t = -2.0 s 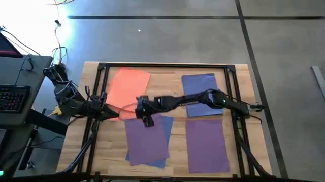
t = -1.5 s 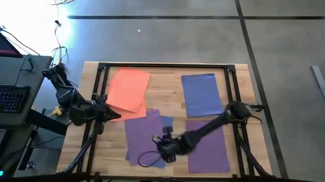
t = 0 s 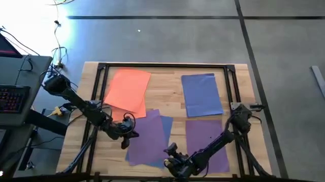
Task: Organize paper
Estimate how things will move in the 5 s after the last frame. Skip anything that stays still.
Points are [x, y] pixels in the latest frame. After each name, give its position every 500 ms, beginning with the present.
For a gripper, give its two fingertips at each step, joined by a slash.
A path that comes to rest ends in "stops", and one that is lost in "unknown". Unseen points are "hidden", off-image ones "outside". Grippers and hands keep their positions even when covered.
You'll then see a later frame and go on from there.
purple paper sheet: [146, 138] [143, 133] [140, 128] [138, 126] [138, 126] [137, 128] [137, 136] [141, 135] [142, 136] [142, 133] [169, 139]
left gripper: [139, 136]/[139, 134] [142, 140]/[143, 138] [144, 141]/[144, 140] [144, 143]/[145, 141] [142, 142]/[144, 140] [142, 143]/[143, 141] [142, 144]/[144, 142] [143, 144]/[145, 142] [145, 144]/[147, 142] [147, 143]/[148, 141] [145, 133]/[145, 131]
right gripper: [166, 150]/[163, 151] [166, 142]/[163, 144] [162, 137]/[158, 138] [161, 139]/[157, 141] [158, 140]/[154, 143] [154, 138]/[152, 142] [154, 140]/[153, 145] [156, 142]/[154, 146] [156, 141]/[154, 145] [156, 142]/[154, 143] [185, 150]/[183, 151]

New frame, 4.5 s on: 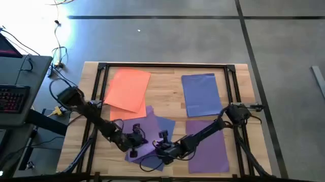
purple paper sheet: [142, 133] [169, 139] [206, 153] [211, 150] [199, 144] [204, 140] [198, 138] [193, 136] [192, 135] [195, 137] [196, 137]
purple paper stack: [207, 146] [207, 146] [207, 146] [207, 146] [201, 142] [200, 140] [196, 138] [193, 136] stops
blue paper stack: [202, 95] [202, 95] [202, 95] [202, 95] [201, 89] stops
left gripper: [147, 143]/[148, 141] [145, 133]/[145, 131] [149, 132]/[149, 130] [150, 128]/[150, 127] [153, 123]/[153, 122] [154, 123]/[154, 121] [154, 123]/[154, 121] [156, 123]/[156, 121] [158, 124]/[158, 123] stops
right gripper: [156, 142]/[154, 143] [185, 150]/[183, 151] [214, 165]/[212, 166] [219, 166]/[217, 167] [209, 161]/[207, 162] [217, 157]/[215, 158] [213, 156]/[212, 157] [207, 155]/[206, 155] [198, 154]/[196, 155] [205, 159]/[203, 160] [201, 159]/[199, 160]

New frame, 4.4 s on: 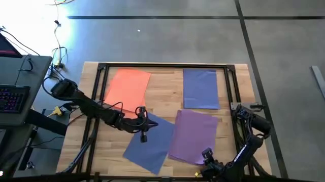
purple paper sheet: [194, 137] [196, 137] [198, 137] [199, 136] [186, 132] [181, 114] [184, 100] [181, 112] [177, 124] [185, 132] [187, 132]
left gripper: [158, 125]/[158, 123] [159, 125]/[159, 123] [159, 125]/[159, 123] [159, 125]/[159, 123] [155, 126]/[155, 125] [143, 127]/[143, 125] [142, 127]/[142, 125] [140, 126]/[140, 125] stops
right gripper: [206, 159]/[204, 160] [202, 159]/[200, 160] [198, 160]/[196, 161] [193, 160]/[191, 161] [176, 136]/[174, 137] [174, 108]/[172, 109] [178, 93]/[176, 94] [183, 116]/[182, 118] [188, 140]/[187, 141] [197, 149]/[196, 150] [197, 151]/[195, 152]

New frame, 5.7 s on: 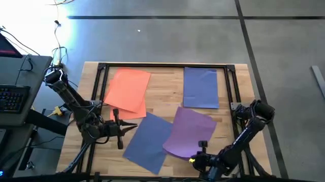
purple paper sheet: [190, 135] [183, 144] [200, 135] [170, 148] [181, 119] [182, 108] [168, 124] [164, 130] [170, 128] [173, 126] [173, 126]
left gripper: [138, 126]/[138, 124] [139, 125]/[138, 124] [139, 125]/[138, 124] [138, 125]/[138, 124] [137, 126]/[137, 125] [137, 127]/[137, 125] [137, 126]/[137, 124] [138, 125]/[138, 124] [141, 127]/[141, 125] [147, 123]/[147, 121] [155, 112]/[155, 110]
right gripper: [193, 155]/[191, 156] [180, 157]/[179, 158] [198, 157]/[197, 158] [173, 154]/[172, 155] [179, 112]/[177, 113] [183, 99]/[181, 100] [183, 130]/[182, 132] [187, 142]/[184, 145] [192, 147]/[186, 151] [198, 147]/[192, 151] [204, 142]/[199, 145]

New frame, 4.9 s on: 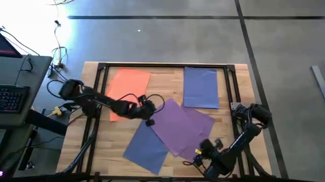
purple paper sheet: [173, 126] [173, 127] [173, 127] [174, 131] [177, 130] [177, 130] [177, 130] [176, 130] [176, 130] [179, 128] [184, 123]
purple paper stack: [189, 134] [187, 135] [185, 135] [196, 143] [200, 139] [200, 139] [197, 140] [194, 141] stops
left gripper: [154, 111]/[155, 110] [156, 113]/[156, 112] [157, 116]/[158, 114] [156, 120]/[156, 119] [156, 121]/[157, 120] [157, 131]/[158, 129] [159, 131]/[160, 129] [161, 130]/[162, 128] [162, 129]/[163, 127] [162, 128]/[162, 126] [160, 125]/[161, 123]
right gripper: [206, 141]/[200, 145] [199, 146]/[195, 148] [193, 150]/[189, 152] [208, 163]/[201, 169] [210, 153]/[202, 158] [210, 130]/[204, 135] [207, 130]/[201, 136] [203, 130]/[198, 136] [198, 131]/[194, 134] [193, 128]/[192, 129] [194, 120]/[193, 121]

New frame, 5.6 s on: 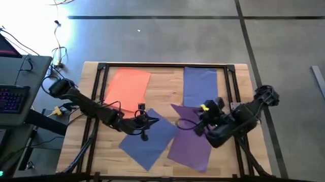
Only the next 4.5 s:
purple paper sheet: [191, 117] [174, 130] [171, 138] [187, 138] [200, 138] [201, 134] [205, 136] [206, 146] stops
purple paper stack: [191, 142] [191, 140] [192, 139] [196, 140] [199, 141] [200, 141] [202, 143] [202, 149] [200, 150] [199, 150]
left gripper: [159, 120]/[159, 119] [158, 121]/[158, 120] [157, 125]/[158, 124] [159, 134]/[159, 133] [161, 142]/[162, 140] [169, 142]/[170, 140] [176, 146]/[177, 144] [177, 155]/[179, 153] stops
right gripper: [195, 110]/[193, 111] [172, 135]/[171, 136] [165, 151]/[163, 153] [179, 156]/[177, 157] [189, 158]/[187, 160] [190, 153]/[188, 155] [192, 154]/[189, 156] [187, 153]/[183, 155] [183, 154]/[179, 156] [180, 154]/[177, 157]

